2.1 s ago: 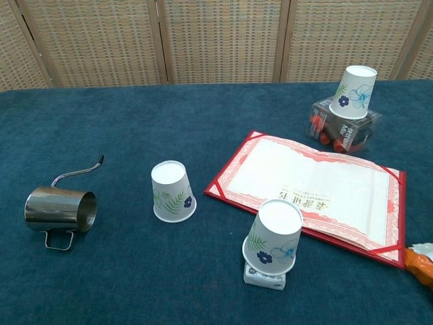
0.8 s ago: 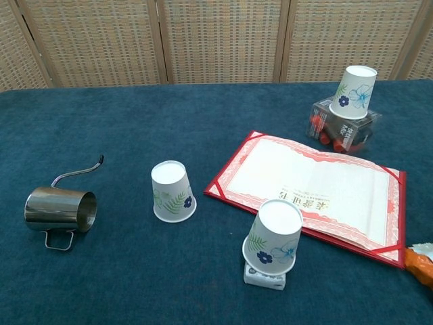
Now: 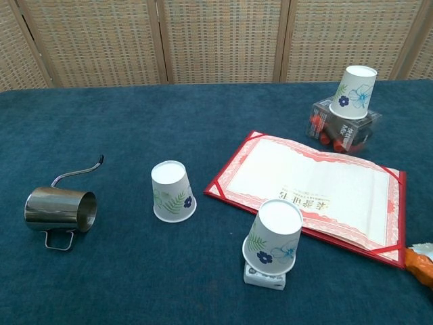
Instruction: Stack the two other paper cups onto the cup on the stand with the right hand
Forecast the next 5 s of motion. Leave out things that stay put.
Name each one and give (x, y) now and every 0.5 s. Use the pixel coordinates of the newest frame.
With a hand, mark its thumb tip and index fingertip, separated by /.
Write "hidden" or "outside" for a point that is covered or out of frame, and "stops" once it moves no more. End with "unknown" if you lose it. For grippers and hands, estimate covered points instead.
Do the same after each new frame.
five-fingered robot hand: outside (432, 169)/(412, 70) (347, 177)/(302, 88) (285, 180)/(244, 101) (234, 187)/(199, 120) (207, 191)/(176, 130) (191, 197)/(163, 143) (183, 203)/(156, 153) (179, 204)/(156, 160) (179, 207)/(162, 170) (180, 205)/(163, 168)

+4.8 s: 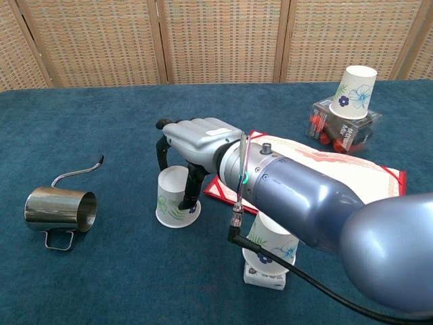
white floral paper cup: (178, 198) (177, 189) (185, 144) (248, 119) (256, 145) (278, 165) (286, 177) (294, 197) (288, 215) (272, 234) (272, 235)
five-fingered robot hand: (181, 208)/(164, 172) (179, 200)/(162, 163) (189, 155)/(168, 116) (254, 131)/(231, 89) (267, 159)/(239, 110) (290, 180)/(261, 131) (299, 193)/(268, 145) (311, 210)/(280, 164) (309, 223)/(272, 170) (308, 208)/(253, 129) (321, 132)/(282, 67)

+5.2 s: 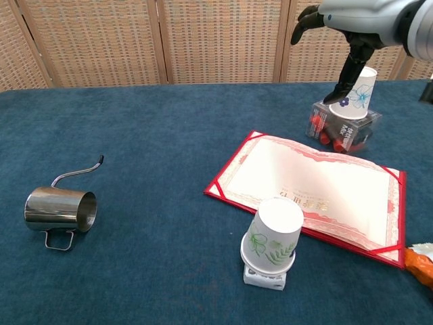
white floral paper cup: (353, 93) (353, 93) (353, 93) (353, 93) (352, 93) (350, 93) (344, 87) (340, 88) (338, 143) (324, 180) (309, 189)
five-fingered robot hand: (325, 102)/(294, 43) (350, 85)/(327, 40) (362, 81)/(344, 46) (367, 89)/(351, 58) (367, 93)/(353, 65) (366, 93)/(354, 66) (362, 87)/(348, 56) (366, 92)/(343, 47) (369, 150)/(340, 98) (357, 188)/(324, 133) (341, 196)/(309, 142)

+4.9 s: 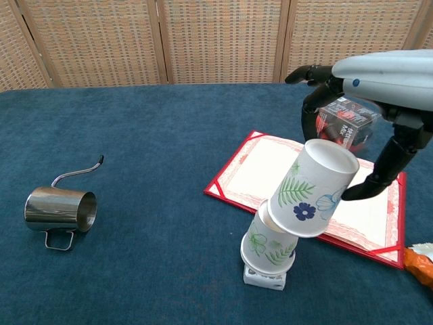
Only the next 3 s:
white floral paper cup: (312, 189) (297, 187) (294, 190) (286, 202) (275, 232) stops
five-fingered robot hand: (344, 196)/(312, 143) (328, 195)/(298, 141) (323, 198)/(294, 146) (316, 211)/(285, 158) (330, 194)/(284, 122) (383, 150)/(334, 53) outside

